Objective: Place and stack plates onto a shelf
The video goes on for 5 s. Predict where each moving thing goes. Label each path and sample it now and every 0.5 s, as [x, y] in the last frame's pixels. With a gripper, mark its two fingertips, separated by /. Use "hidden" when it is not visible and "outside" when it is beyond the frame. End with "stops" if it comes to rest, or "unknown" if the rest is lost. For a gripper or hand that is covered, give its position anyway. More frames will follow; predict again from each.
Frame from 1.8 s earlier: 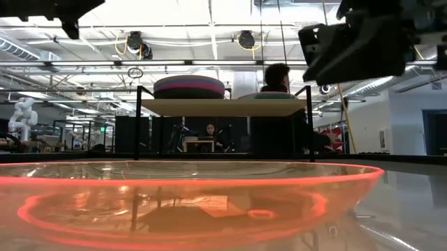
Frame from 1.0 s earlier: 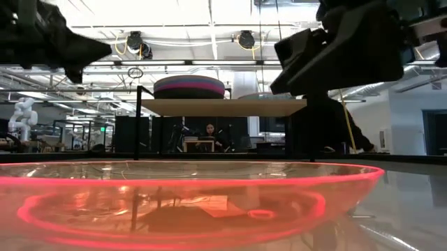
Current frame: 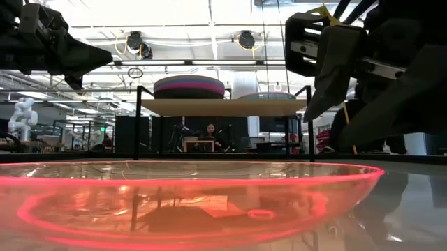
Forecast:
translucent pink-orange plate: [166, 201] [160, 201] [137, 196] [132, 195] [110, 199] [93, 204] [96, 202] [96, 202] [159, 135] [242, 190] [258, 208]
robot's right gripper: [314, 144]/[285, 127] [309, 186]/[277, 161] [299, 177]/[268, 151] [298, 177]/[268, 151] [273, 216]/[244, 185] [238, 131]/[233, 126] [239, 126]/[235, 136] [225, 151]/[222, 174] [215, 176]/[216, 186] [177, 94]/[177, 94] [232, 38]/[232, 39]

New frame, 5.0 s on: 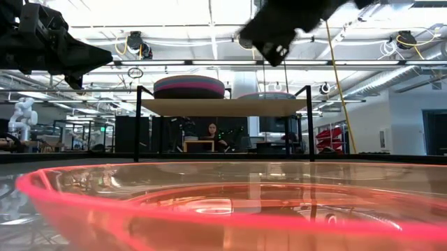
translucent pink-orange plate: [258, 208] [259, 208] [260, 213] [240, 148] [237, 44] [255, 28] [276, 70] [275, 88] [266, 90] [265, 95] [265, 97]
robot's right gripper: [232, 38]/[232, 39] outside/[389, 109] outside/[367, 176] [399, 228]/[388, 218] [290, 44]/[290, 44] [266, 12]/[266, 12] [285, 66]/[285, 66] [279, 86]/[279, 86] [270, 91]/[270, 91] [268, 75]/[268, 71] [287, 4]/[285, 8]

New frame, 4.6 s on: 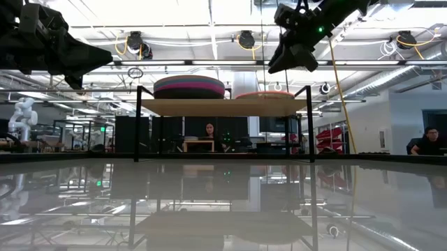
robot's right gripper: [269, 73]/[268, 67] [300, 3]/[298, 7] [336, 37]/[333, 40] [334, 44]/[331, 47] [338, 80]/[337, 82] [338, 93]/[336, 94] stops

